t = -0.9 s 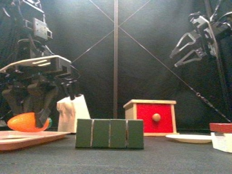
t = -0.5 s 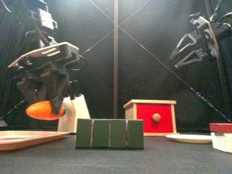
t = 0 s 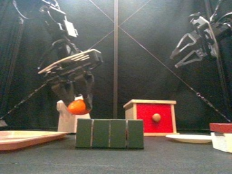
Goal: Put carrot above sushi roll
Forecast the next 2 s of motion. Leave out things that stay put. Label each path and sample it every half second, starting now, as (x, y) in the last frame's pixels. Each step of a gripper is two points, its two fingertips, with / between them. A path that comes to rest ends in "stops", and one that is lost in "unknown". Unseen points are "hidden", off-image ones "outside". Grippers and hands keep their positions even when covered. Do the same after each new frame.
orange toy carrot: (79, 107) (103, 120) hidden hidden hidden
robot's left gripper: (73, 104)/(90, 99) (92, 117)/(110, 112) (93, 125)/(112, 120) (91, 122)/(114, 117) (92, 121)/(114, 115)

